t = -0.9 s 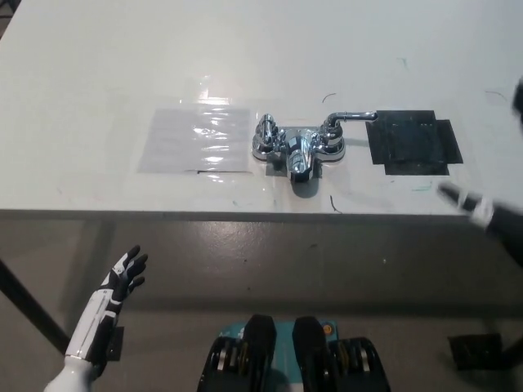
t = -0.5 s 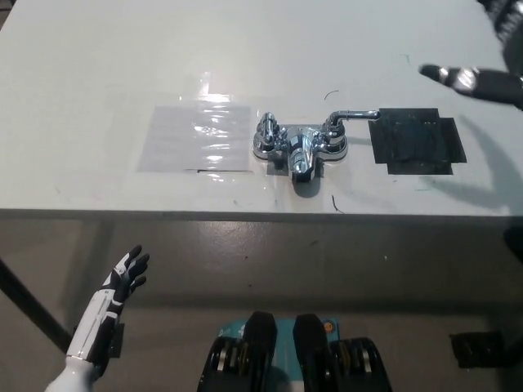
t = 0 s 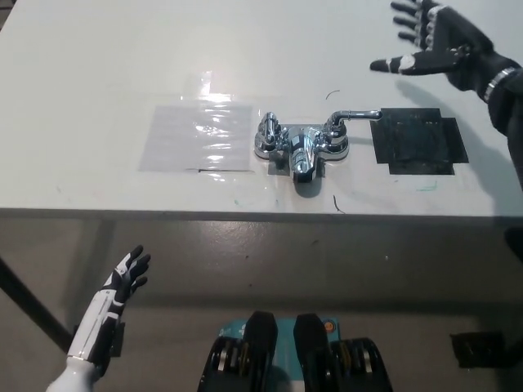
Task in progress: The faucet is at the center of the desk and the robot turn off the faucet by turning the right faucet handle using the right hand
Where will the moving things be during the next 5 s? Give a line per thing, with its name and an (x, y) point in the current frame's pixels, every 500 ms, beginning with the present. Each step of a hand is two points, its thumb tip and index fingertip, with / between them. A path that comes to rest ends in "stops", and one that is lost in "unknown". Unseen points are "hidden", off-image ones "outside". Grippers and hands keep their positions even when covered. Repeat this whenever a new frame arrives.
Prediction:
chrome faucet lever handle: (347, 122) (347, 122) (347, 122) (347, 122) (341, 124) (337, 125) (327, 127) (323, 127) (327, 128) stops
left robot hand: (147, 266)/(141, 247) (150, 263)/(145, 244) (155, 260)/(150, 242) (157, 258)/(152, 239) (157, 257)/(153, 238) (157, 256)/(153, 237) (157, 252)/(153, 233) (157, 251)/(153, 232) (156, 251)/(152, 232) stops
right robot hand: (371, 66)/(389, 0) (353, 94)/(371, 35) (333, 114)/(349, 60) (325, 120)/(340, 69) (316, 141)/(330, 90) (309, 147)/(322, 96) (284, 131)/(309, 73) (272, 119)/(317, 62) (277, 117)/(337, 71) (307, 76)/(387, 47) (384, 12)/(477, 2)

